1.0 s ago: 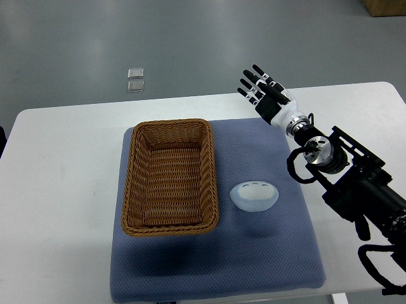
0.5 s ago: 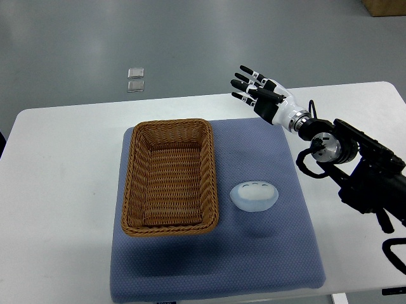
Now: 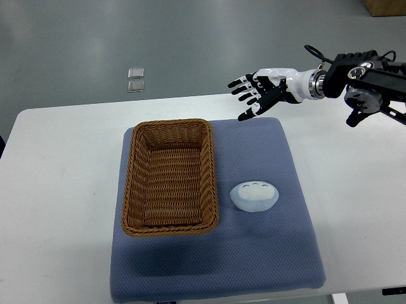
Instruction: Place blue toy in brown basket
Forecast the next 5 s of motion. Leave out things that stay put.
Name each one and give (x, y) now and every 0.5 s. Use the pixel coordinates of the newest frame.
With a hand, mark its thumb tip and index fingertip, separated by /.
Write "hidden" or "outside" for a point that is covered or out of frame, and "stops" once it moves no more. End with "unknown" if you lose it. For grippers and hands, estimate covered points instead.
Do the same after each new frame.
light blue plush toy: (254, 196) (254, 196) (254, 196) (254, 196) (254, 196) (248, 179) (243, 162) (227, 151) (174, 159) (178, 159) (183, 163)
five-fingered robot hand: (240, 118)/(229, 85) (239, 163)/(210, 133) (245, 187)/(211, 159) (254, 197)/(225, 169) (261, 206)/(233, 177) (253, 187)/(231, 161) (245, 168)/(228, 145) (228, 154)/(216, 133) (175, 162)/(162, 141) (179, 164)/(169, 142) (185, 171)/(174, 147)

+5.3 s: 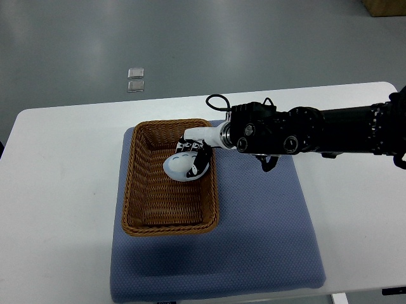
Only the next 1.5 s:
light blue plush toy: (186, 166) (172, 167) (162, 176) (156, 184)
five-fingered robot hand: (189, 175)/(178, 150) (177, 174)/(164, 146) (165, 168)/(151, 144) (148, 152)/(133, 128)

